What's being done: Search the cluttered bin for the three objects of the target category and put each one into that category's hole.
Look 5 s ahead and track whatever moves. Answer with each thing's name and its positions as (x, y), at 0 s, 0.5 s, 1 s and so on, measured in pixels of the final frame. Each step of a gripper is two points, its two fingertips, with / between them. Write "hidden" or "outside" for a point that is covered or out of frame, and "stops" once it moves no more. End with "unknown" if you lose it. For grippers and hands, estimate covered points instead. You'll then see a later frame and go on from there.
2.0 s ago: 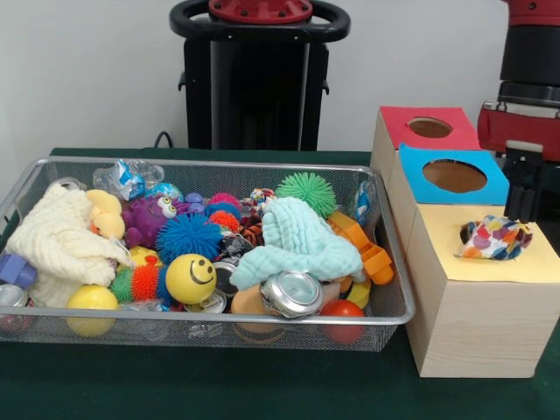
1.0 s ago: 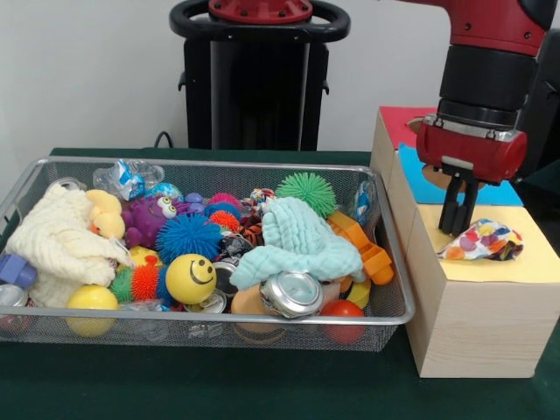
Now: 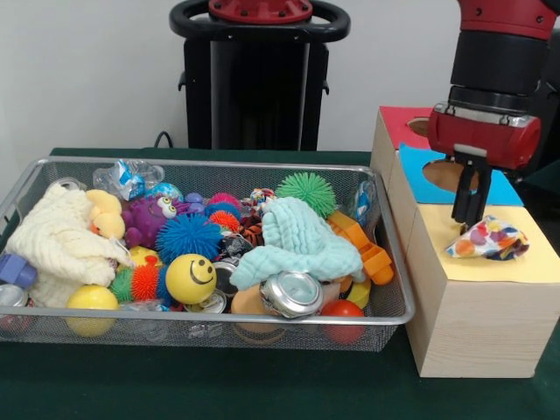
gripper: (457, 220)/(457, 220) (461, 206)/(461, 206) (464, 202)/(464, 202) (485, 225)/(485, 225) (494, 256)/(494, 256) (488, 245)/(488, 245) (476, 218)/(476, 218) (465, 216)/(465, 216) (439, 221)/(439, 221) (349, 206)/(349, 206) (291, 177)/(291, 177)

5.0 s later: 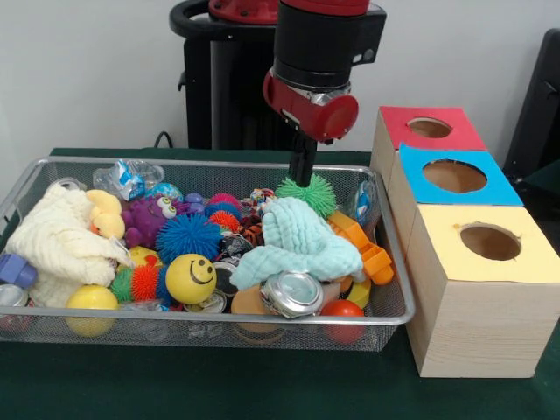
gripper: (291, 177)/(291, 177) (308, 172)/(308, 172) (326, 172)/(326, 172) (327, 151)/(327, 151) (290, 127)/(290, 127) (256, 127)/(256, 127) (271, 139)/(248, 130) (279, 148)/(254, 140) (278, 155)/(253, 148) (284, 164)/(259, 158) (285, 167)/(260, 161)

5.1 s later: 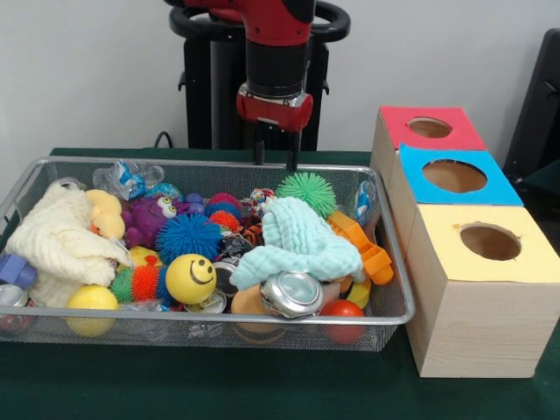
multicolored patterned cloth: (261, 202) (261, 202) (261, 202) (260, 203) (262, 203) (264, 204) (265, 207) (263, 208) (258, 203) (248, 188) (244, 171)
gripper: (279, 166)/(255, 160) (267, 172)/(242, 166) (260, 189)/(235, 182) (265, 198)/(240, 192) (277, 200)/(252, 194) (279, 206)/(253, 200) (265, 207)/(265, 207) (264, 205)/(264, 205) (252, 189)/(252, 189) (244, 168)/(244, 168) (244, 149)/(244, 149)

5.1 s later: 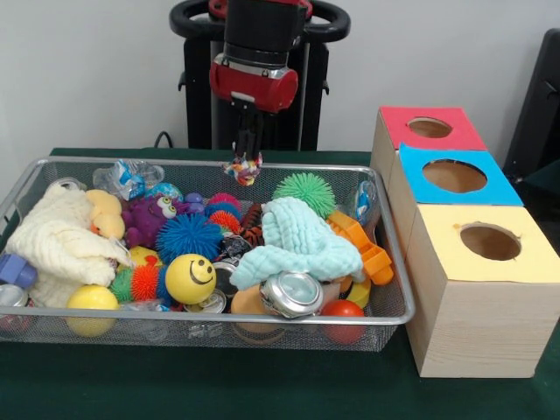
multicolored patterned cloth: (243, 169) (274, 159) (318, 157) (358, 155) (385, 162) (412, 185) (453, 220) (484, 234) (515, 232) (515, 228) (500, 226)
gripper: (242, 152)/(242, 152) (277, 139)/(277, 139) (323, 142)/(323, 142) (365, 134)/(365, 134) (388, 136)/(388, 136) (415, 163)/(415, 163) (453, 197)/(453, 197) (488, 214)/(488, 214) (524, 210)/(524, 210) (522, 207)/(522, 207) (495, 207)/(495, 207)

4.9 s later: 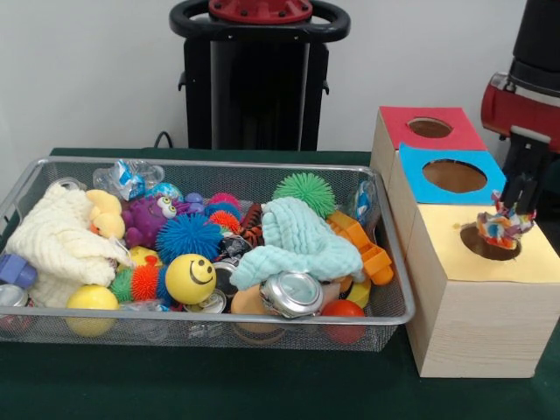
multicolored patterned cloth: (505, 226) (459, 230) (452, 231) (463, 230) (480, 233) (487, 236) (488, 236) (488, 236) (489, 238) (488, 239) (485, 241)
gripper: (508, 205)/(508, 205) (449, 215)/(449, 215) (422, 224)/(422, 224) (425, 226)/(425, 226) (454, 225)/(454, 225) (487, 220)/(487, 220) (509, 222)/(500, 218) (519, 234)/(482, 218) (494, 226)/(491, 224) (488, 223)/(488, 223) (486, 223)/(486, 223)

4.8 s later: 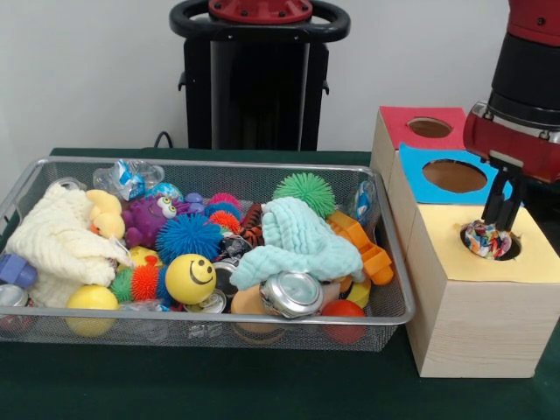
gripper: (486, 222)/(486, 222) (480, 230)/(480, 230) (461, 256)/(461, 256) (460, 267)/(458, 266) (482, 275)/(453, 259) (471, 265)/(471, 265) (491, 245)/(491, 245) (510, 202)/(510, 202) (505, 149)/(505, 149) (419, 105)/(419, 105) (323, 105)/(323, 105)

